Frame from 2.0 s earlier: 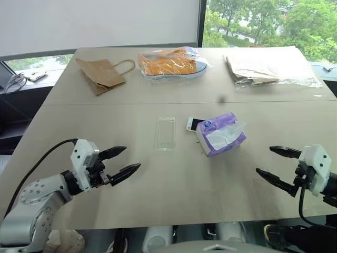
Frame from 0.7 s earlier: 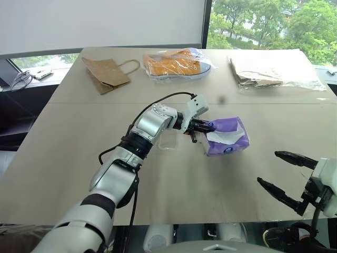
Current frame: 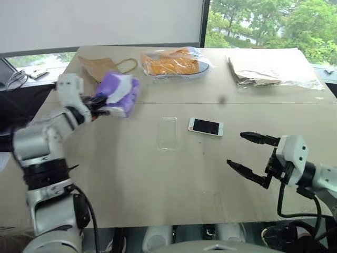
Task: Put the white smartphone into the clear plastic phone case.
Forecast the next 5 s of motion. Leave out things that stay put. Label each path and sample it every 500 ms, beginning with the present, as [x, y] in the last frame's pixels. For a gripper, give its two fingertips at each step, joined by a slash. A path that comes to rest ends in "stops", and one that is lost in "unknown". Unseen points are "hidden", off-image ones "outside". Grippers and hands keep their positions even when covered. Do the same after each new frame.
purple tissue pack: [118, 94] [94, 114] [94, 114] [94, 114] [94, 114] [94, 114] [92, 115] [89, 117] stops
clear plastic phone case: [167, 133] [167, 133] [167, 133] [167, 133] [164, 141] [169, 153] [182, 155] stops
left gripper: [107, 98]/[108, 101] [80, 95]/[81, 99] [156, 114]/[156, 136] [166, 130]/[154, 149] [164, 145]/[160, 150] [176, 158]/[175, 162] [190, 155]/[190, 162] [187, 140]/[190, 158] [170, 134]/[178, 154] [160, 137]/[171, 157] [150, 140]/[163, 161]
right gripper: [240, 134]/[227, 161] [235, 139]/[225, 166] [244, 141]/[231, 167] [249, 152]/[233, 179] [247, 147]/[231, 174] [242, 145]/[226, 172] [239, 142]/[225, 168] [235, 135]/[223, 158] [225, 127]/[217, 148] [219, 124]/[213, 142] [213, 121]/[209, 137]

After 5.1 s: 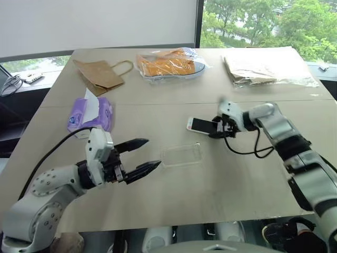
white smartphone: [204, 127] [193, 149] [189, 152] stops
left gripper: [148, 140]/[161, 161] [146, 152]/[156, 173] [143, 155]/[153, 176] [143, 157]/[152, 176] [149, 158]/[155, 171] [155, 160]/[157, 165] [158, 161]/[158, 163] [158, 160]/[158, 162] [158, 159]/[159, 162] stops
right gripper: [212, 121]/[209, 135] [200, 139]/[201, 157] [191, 138]/[192, 159] [183, 135]/[184, 158] [181, 144]/[181, 159] [178, 153]/[178, 159] [175, 155]/[175, 157] [173, 149]/[173, 151] [173, 144]/[173, 146] [188, 137]/[188, 139] [211, 148]/[211, 150]

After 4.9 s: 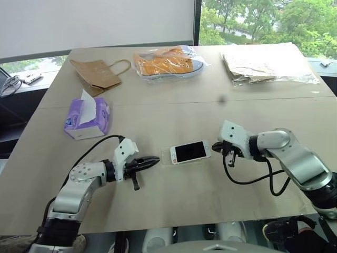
white smartphone: [191, 152] [187, 152] [185, 152] [185, 152] [181, 152] [180, 153] [179, 153] [176, 153] stops
left gripper: [160, 158]/[160, 160] [160, 158]/[160, 160] [160, 158]/[160, 160] [160, 158]/[160, 160] [159, 158]/[160, 160] [158, 158]/[158, 160] [157, 157]/[158, 159] [155, 156]/[156, 158] [153, 156]/[154, 158] [157, 151]/[158, 153] [158, 147]/[160, 149]
right gripper: [212, 147]/[212, 149] [207, 152]/[207, 154] [201, 155]/[201, 157] [210, 146]/[210, 148] [201, 149]/[201, 151] [200, 150]/[200, 152] [199, 152]/[199, 154] [196, 152]/[196, 154] [195, 152]/[195, 154] [202, 147]/[202, 149] [205, 143]/[205, 145]

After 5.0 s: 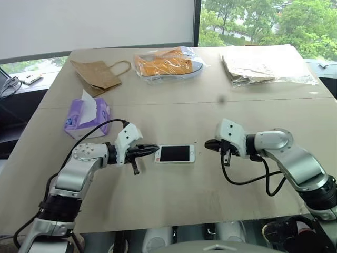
left gripper: [158, 147]/[160, 149] [149, 153]/[149, 155] [158, 153]/[159, 155] [167, 149]/[167, 151] [180, 145]/[181, 148] [179, 150]/[180, 153] [172, 152]/[173, 154] [170, 152]/[171, 154] [169, 155]/[170, 158] [172, 158]/[173, 160] [172, 154]/[173, 156]
right gripper: [205, 143]/[205, 145] [198, 154]/[198, 156] [199, 154]/[199, 156] [206, 149]/[206, 151] [212, 143]/[212, 145] [201, 144]/[201, 146] [196, 148]/[196, 150] [193, 149]/[193, 151] [190, 152]/[190, 154] [189, 152]/[189, 154] [189, 157]/[189, 159]

